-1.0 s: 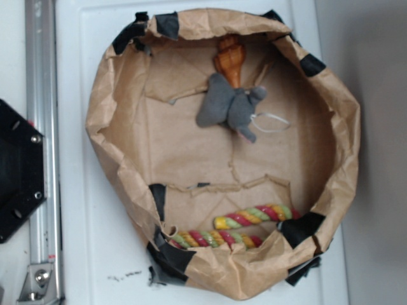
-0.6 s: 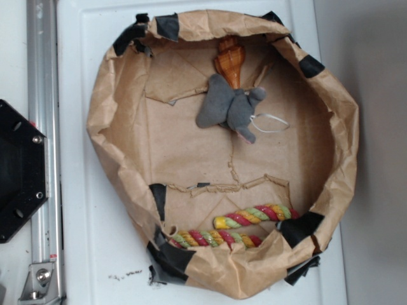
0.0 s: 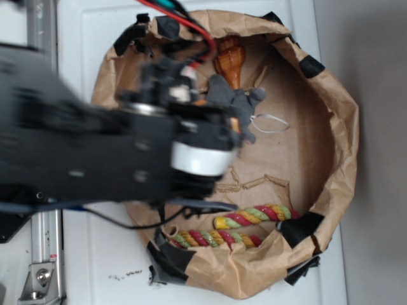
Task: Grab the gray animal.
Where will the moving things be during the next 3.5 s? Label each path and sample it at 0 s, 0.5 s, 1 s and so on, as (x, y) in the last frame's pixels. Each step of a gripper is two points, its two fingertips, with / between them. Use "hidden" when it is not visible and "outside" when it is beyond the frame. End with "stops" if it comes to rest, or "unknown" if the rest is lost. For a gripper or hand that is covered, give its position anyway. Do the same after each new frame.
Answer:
gray plush animal: (230, 107) (242, 105) (242, 105) (242, 105) (242, 105) (242, 102) hidden hidden
black robot gripper: (177, 95)/(178, 173) (226, 89)/(227, 156) (218, 82)/(219, 152) (206, 72)/(205, 145) (217, 71)/(215, 137) (229, 83)/(226, 124) (228, 97)/(224, 127) (225, 107)/(220, 133)

